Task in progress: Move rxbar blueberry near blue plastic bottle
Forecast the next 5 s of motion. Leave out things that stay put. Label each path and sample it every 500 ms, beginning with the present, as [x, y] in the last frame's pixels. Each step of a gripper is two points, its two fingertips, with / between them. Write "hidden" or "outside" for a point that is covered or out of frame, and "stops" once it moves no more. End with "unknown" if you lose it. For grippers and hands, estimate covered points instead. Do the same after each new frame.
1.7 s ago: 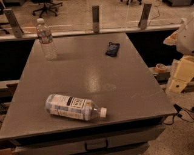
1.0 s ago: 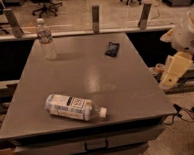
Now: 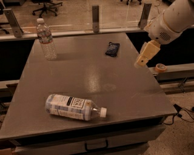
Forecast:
robot gripper: [137, 66]/[145, 29] [133, 63]/[146, 29] [125, 58]/[142, 30] [116, 54]/[135, 32] [107, 53]/[126, 33] [106, 53]/[122, 37] [104, 52]/[118, 41] [107, 49]/[112, 44] [109, 46]/[112, 42] [111, 41]/[113, 39] [111, 36]/[113, 34]

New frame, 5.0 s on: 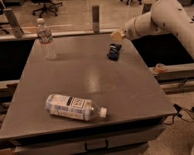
robot gripper: [111, 36]/[113, 34] [108, 43]/[109, 41] [104, 51]/[105, 49] [98, 60]/[100, 58] [94, 64]/[95, 62] [101, 58]/[102, 55] [104, 56]/[112, 46] [105, 57]/[122, 39] [107, 57]/[125, 38] [107, 55]/[120, 43] [109, 54]/[115, 48]

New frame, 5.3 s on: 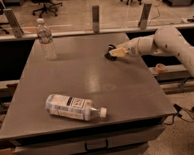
dark blue rxbar snack bar: [112, 53] [112, 53] [112, 53] [112, 53] [112, 53] [113, 52] [118, 50] stops
robot gripper: [110, 53]/[115, 48] [110, 53]/[114, 48] [110, 53]/[114, 48] [110, 53]/[114, 48] [110, 53]/[114, 48] [111, 51]/[115, 47] [116, 48]/[119, 44] [114, 47]/[125, 36] [114, 49]/[135, 31] [117, 49]/[136, 32] [116, 51]/[134, 35]

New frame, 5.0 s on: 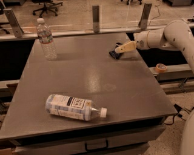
dark blue rxbar snack bar: [118, 51] [118, 50] [120, 48] [120, 47] [121, 47] [119, 38] [118, 28] [116, 32] [114, 42] [112, 53] [109, 64]
robot gripper: [116, 51]/[134, 35] [116, 52]/[131, 39] [115, 51]/[124, 43] [115, 51]/[123, 43] [116, 50]/[123, 44] [114, 41]/[123, 32] [113, 33]/[123, 21] [111, 37]/[120, 25] [110, 47]/[119, 34] [109, 57]/[116, 44] [107, 68]/[114, 55]

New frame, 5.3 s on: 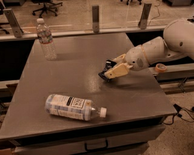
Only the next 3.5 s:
dark blue rxbar snack bar: [108, 71] [106, 81] [104, 87] [105, 91] [107, 96] stops
robot gripper: [105, 75]/[112, 62] [104, 85]/[110, 71] [102, 91]/[108, 77] [103, 95]/[107, 80] [105, 99]/[106, 81] [113, 87]/[119, 64] [127, 64]/[136, 32] [137, 45]/[149, 5]

